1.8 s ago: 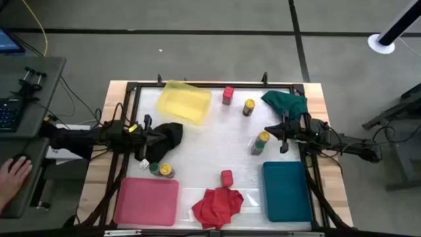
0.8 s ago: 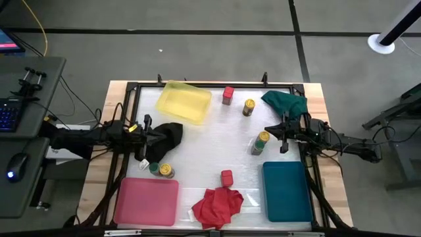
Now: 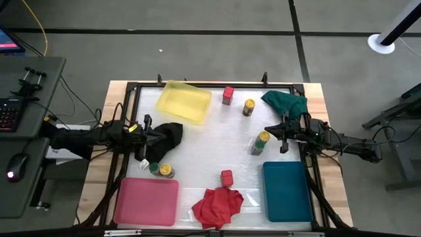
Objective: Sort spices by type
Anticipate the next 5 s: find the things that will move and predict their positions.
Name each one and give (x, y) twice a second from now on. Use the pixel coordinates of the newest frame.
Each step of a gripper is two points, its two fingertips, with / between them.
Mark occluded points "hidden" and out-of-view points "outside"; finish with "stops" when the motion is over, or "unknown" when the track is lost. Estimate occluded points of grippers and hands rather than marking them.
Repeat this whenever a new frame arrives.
robot's right gripper: (264, 128)/(264, 128) (264, 129)/(264, 128) (264, 128)/(264, 128) (264, 129)/(264, 128) (264, 129)/(264, 128) (273, 117)/(273, 117) (278, 101)/(278, 101) (267, 125)/(273, 118) (266, 139)/(269, 126) (266, 141)/(265, 127) (265, 143)/(263, 129)

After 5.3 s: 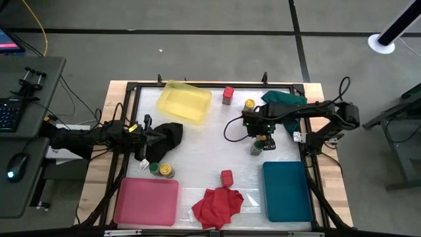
yellow-capped spice jar: (260, 140) (267, 138) (277, 136) hidden hidden hidden hidden (293, 174) stops
robot's right gripper: (264, 143)/(262, 130) (270, 138)/(269, 130) (286, 156)/(290, 149) (296, 183)/(301, 176) (290, 175)/(299, 173) (287, 177)/(299, 175) (291, 174)/(306, 171) (258, 120)/(271, 122) (245, 103)/(256, 105) (243, 105)/(255, 106) (246, 106)/(253, 106)

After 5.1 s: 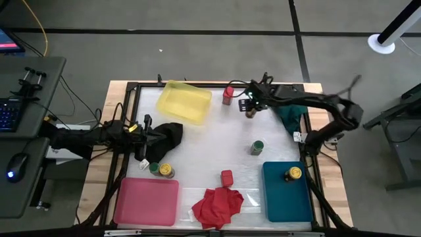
yellow-capped spice jar: (253, 109) (265, 143) (281, 192) (283, 199) hidden hidden hidden hidden (274, 173) stops
robot's right gripper: (247, 106)/(254, 105) (253, 142)/(256, 139) (281, 199)/(287, 195) (274, 179)/(282, 176) (270, 172)/(279, 169) (269, 171)/(278, 170) (268, 169)/(280, 169) (267, 158)/(280, 156) (232, 148)/(239, 139) (240, 140)/(245, 131) (256, 150)/(257, 138)

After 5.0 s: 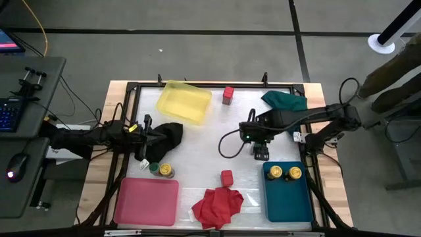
green-capped spice jar: (257, 147) (257, 147) (257, 147) (257, 147) (231, 116) (221, 105) (219, 105) (217, 105) (217, 107) stops
yellow plastic tray: (184, 102) (184, 102) (184, 102) (184, 102) (184, 102) (186, 103) (191, 104) (195, 105) (198, 106) stops
robot's left gripper: (166, 136)/(166, 136) (166, 136)/(166, 137) (166, 136)/(166, 136) (166, 136)/(166, 136) (162, 122)/(162, 122) (165, 99)/(165, 99) (167, 96)/(167, 96) (167, 97)/(167, 97) (168, 98)/(168, 98) (168, 98)/(168, 98) (156, 126)/(157, 131)
robot's right gripper: (256, 150)/(257, 138) (256, 152)/(256, 140) (256, 154)/(257, 142) (256, 153)/(257, 145) (234, 127)/(238, 120) (205, 88)/(209, 81) (205, 98)/(208, 92) (214, 107)/(218, 100) (215, 113)/(220, 105) (212, 110)/(217, 102) (212, 93)/(217, 84)

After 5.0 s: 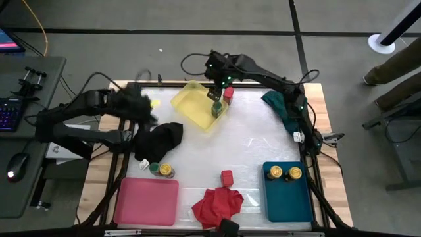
robot's left gripper: (157, 122)/(158, 127) (152, 158)/(152, 168) (156, 163)/(155, 174) (157, 163)/(156, 174) (156, 165)/(153, 176) (155, 165)/(152, 176) (153, 165)/(151, 176) (155, 166)/(153, 176) (156, 166)/(153, 176) (150, 155)/(149, 163) (166, 106)/(170, 113)
robot's right gripper: (212, 93)/(217, 85) (220, 96)/(224, 87) (220, 95)/(224, 86) (219, 95)/(224, 86) (218, 94)/(223, 85) (218, 94)/(222, 85) (216, 93)/(221, 84) (216, 92)/(220, 84) (216, 93)/(220, 84) (216, 91)/(220, 82) (220, 81)/(226, 73)

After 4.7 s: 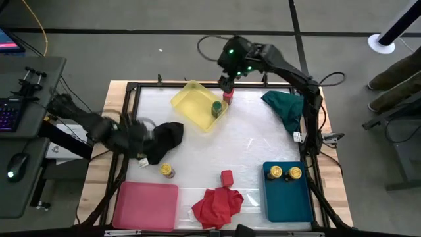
green-capped spice jar: hidden hidden (199, 102) (201, 103) (203, 104) (203, 104) (203, 104) (203, 104) (203, 104) (204, 106) (206, 108)
robot's left gripper: (145, 128)/(147, 135) (190, 93)/(194, 98) (199, 97)/(203, 101) (202, 99)/(207, 103) (203, 97)/(208, 102) (202, 95)/(208, 101) (191, 81)/(195, 86) (196, 90)/(196, 90) (198, 92)/(198, 92) (201, 96)/(201, 96) (202, 101)/(202, 101)
robot's right gripper: (218, 82)/(223, 73) (218, 85)/(224, 77) (229, 88)/(238, 81) stops

